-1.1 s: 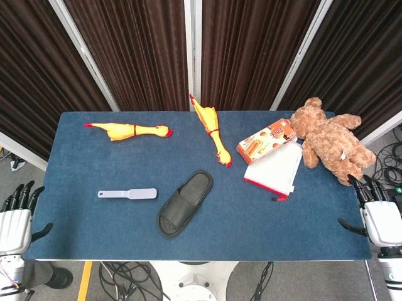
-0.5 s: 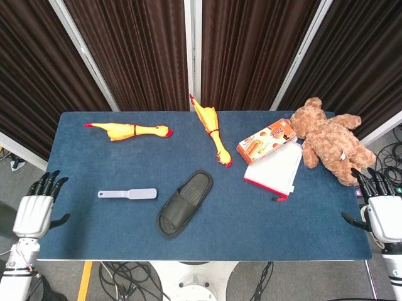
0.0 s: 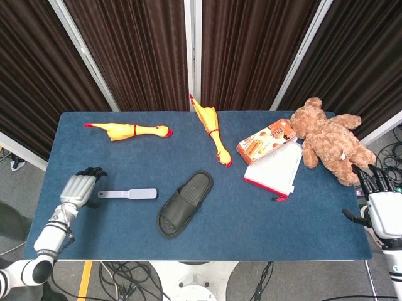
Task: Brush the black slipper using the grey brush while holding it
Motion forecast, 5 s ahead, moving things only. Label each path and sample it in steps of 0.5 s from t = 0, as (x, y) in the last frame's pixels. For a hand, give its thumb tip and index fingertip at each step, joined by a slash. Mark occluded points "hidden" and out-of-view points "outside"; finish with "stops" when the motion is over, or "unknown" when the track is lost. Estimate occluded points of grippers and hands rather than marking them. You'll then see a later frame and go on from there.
grey brush: (128, 194) (128, 194) (128, 194) (128, 196) (130, 193) (132, 185) (139, 207) (140, 215) (144, 210) (155, 205) (161, 216)
left robot hand: (99, 206)/(107, 174) (111, 206)/(116, 186) (119, 209)/(122, 188) (125, 210)/(127, 191) (128, 204)/(129, 188) (130, 193)/(131, 180) (134, 214)/(138, 201) (133, 222)/(140, 209) (139, 217)/(144, 204) (150, 211)/(156, 199) (158, 220)/(163, 209)
right robot hand: (343, 210)/(352, 165) (344, 211)/(354, 167) (345, 212)/(357, 167) (346, 212)/(358, 168) (339, 213)/(348, 169) (328, 214)/(333, 171) (263, 211)/(242, 178) (221, 203)/(191, 179) (211, 198)/(185, 181) stops

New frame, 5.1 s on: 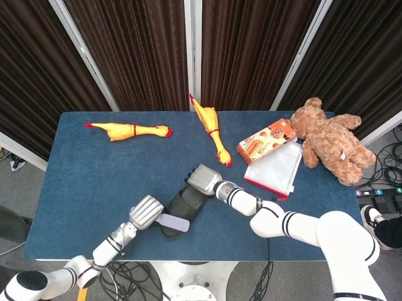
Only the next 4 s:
grey brush: (161, 219) (156, 201) (157, 210) (154, 203) (153, 209) (146, 207) (136, 200) (126, 193) (126, 193)
left robot hand: (160, 223)/(165, 211) (153, 206)/(160, 194) (155, 216)/(161, 204) (150, 208)/(158, 195) (150, 214)/(156, 204) (142, 213)/(149, 200) (133, 207)/(137, 184) (123, 201)/(125, 167) (51, 211)/(40, 176)
right robot hand: (211, 198)/(185, 181) (210, 198)/(185, 181) (210, 198)/(185, 181) (210, 198)/(185, 181) (210, 198)/(185, 181) (211, 198)/(182, 177) (240, 191)/(215, 162) (276, 182)/(257, 145) (331, 205)/(333, 162)

